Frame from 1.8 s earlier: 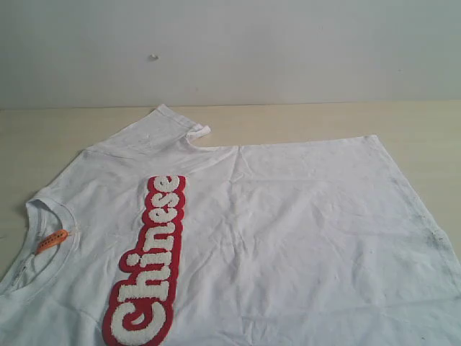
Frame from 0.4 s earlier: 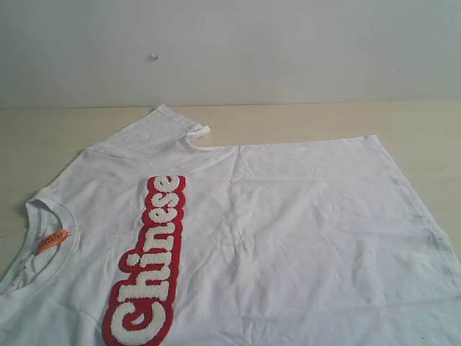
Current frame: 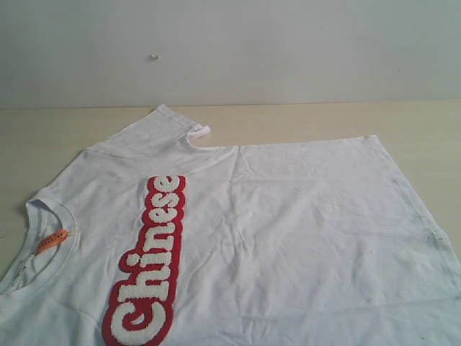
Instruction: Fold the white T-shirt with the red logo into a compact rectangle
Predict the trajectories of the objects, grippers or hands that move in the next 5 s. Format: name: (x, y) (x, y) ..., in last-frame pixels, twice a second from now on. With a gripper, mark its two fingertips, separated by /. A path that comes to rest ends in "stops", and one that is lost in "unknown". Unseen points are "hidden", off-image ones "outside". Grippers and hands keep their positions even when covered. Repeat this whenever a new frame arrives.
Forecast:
robot's left gripper: outside outside outside outside outside outside (22, 82)/(23, 82) (40, 158)/(40, 158) (43, 200)/(43, 201) (42, 229)/(42, 230) (51, 222)/(44, 241)
robot's right gripper: outside outside outside outside outside outside outside (408, 125)/(408, 125) (406, 208)/(405, 208) (389, 230)/(381, 194) (399, 267)/(381, 205)

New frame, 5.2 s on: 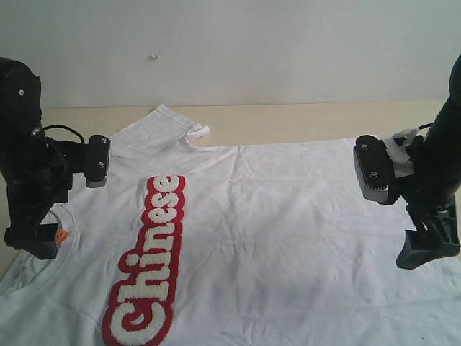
robot's left gripper: (62, 202)/(49, 255) (67, 201)/(58, 257) (32, 204)/(10, 262) (39, 209)/(11, 266) (52, 218)/(25, 274) (56, 223)/(31, 279) (57, 223)/(32, 279) (49, 246)/(47, 251) stops
robot's right gripper: (398, 267)/(382, 205) (394, 263)/(380, 201) (393, 262)/(379, 200) (388, 252)/(378, 191) (388, 252)/(377, 191) (386, 260)/(375, 200) (401, 261)/(384, 200) (401, 261)/(384, 200) (422, 268)/(401, 209) (414, 271)/(393, 218) (401, 240)/(400, 238)

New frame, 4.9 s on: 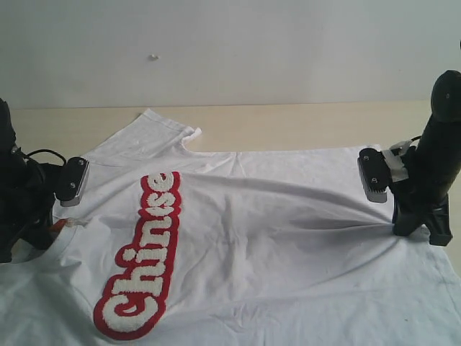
white T-shirt with red logo: (230, 247) (230, 247) (230, 247) (231, 247) (231, 247) (231, 247) (232, 247) (232, 247) (231, 245) (222, 230) (194, 192)
robot's left gripper: (49, 245)/(47, 251) (49, 245)/(47, 251) (49, 245)/(47, 251) (50, 245)/(47, 251) (50, 245)/(48, 250) (51, 245)/(49, 250) (51, 244)/(49, 250) (51, 244)/(49, 250) (44, 244)/(43, 250) (26, 197)/(24, 203) outside
robot's right gripper: (401, 241)/(400, 237) (408, 261)/(399, 224) (418, 272)/(407, 222) (416, 265)/(413, 216) (424, 253)/(418, 196) (406, 268)/(391, 214) (402, 256)/(392, 224) (400, 240)/(400, 238) (401, 233)/(400, 231) (411, 180)/(411, 178) (446, 115)/(446, 112)

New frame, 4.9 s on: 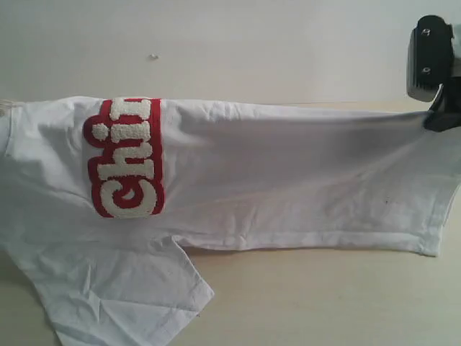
white T-shirt with red logo: (196, 193) (187, 189) (199, 216) (230, 256) (230, 271) (210, 268) (199, 257) (195, 247) (191, 238) (187, 235) (184, 234)
robot's left gripper: outside outside outside outside outside outside/(2, 186) (27, 177)/(30, 183) (47, 175)/(51, 180) (37, 163)/(41, 168) outside/(35, 141) outside/(15, 149)
robot's right gripper: (433, 124)/(434, 122) outside outside outside outside (425, 182)/(426, 180) (392, 195)/(392, 193) (388, 176)/(389, 174) (382, 194)/(399, 160) (390, 203)/(410, 169) (389, 211)/(409, 186)

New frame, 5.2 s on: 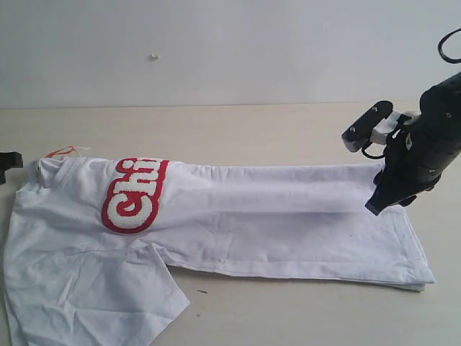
white T-shirt with red logo: (184, 234) (184, 234) (184, 234) (186, 234) (188, 234) (191, 234) (203, 229) (219, 219) (220, 215) stops
robot's left gripper: outside/(7, 174) (19, 223)/(19, 223) outside/(34, 274) outside/(34, 323) outside/(51, 327) outside (105, 320)/(107, 319) (119, 221)/(121, 220) (82, 195)/(109, 176) (69, 180)/(98, 161) (133, 222)/(133, 222)
robot's right gripper: (384, 203)/(403, 184) (367, 223)/(369, 223) (353, 241)/(353, 241) (346, 238)/(346, 237) stops

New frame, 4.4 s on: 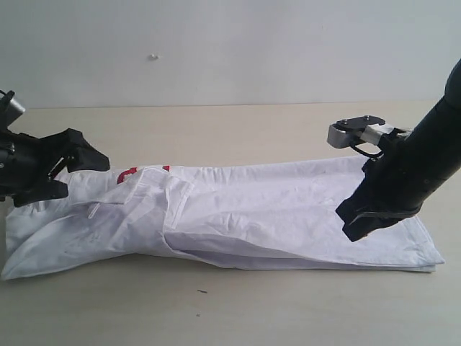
white T-shirt with red logo: (220, 216) (220, 215) (220, 215) (220, 214) (220, 215) (220, 215) (220, 215) (220, 215) (219, 212) (218, 207) (218, 202)
robot's left gripper: (70, 189)/(108, 165) (133, 210)/(134, 210) (113, 217)/(114, 217) (97, 182)/(98, 182) (58, 168)/(87, 174) outside/(33, 193) (8, 224)/(48, 209) outside/(35, 207) (29, 235)/(59, 210) (51, 228)/(54, 226) (57, 147)/(58, 143)
robot's right gripper: (345, 235)/(345, 235) (345, 236)/(345, 236) (345, 236)/(345, 236) (345, 235)/(345, 235) (392, 219)/(393, 219) (394, 223)/(394, 223) (393, 226)/(393, 226) stops

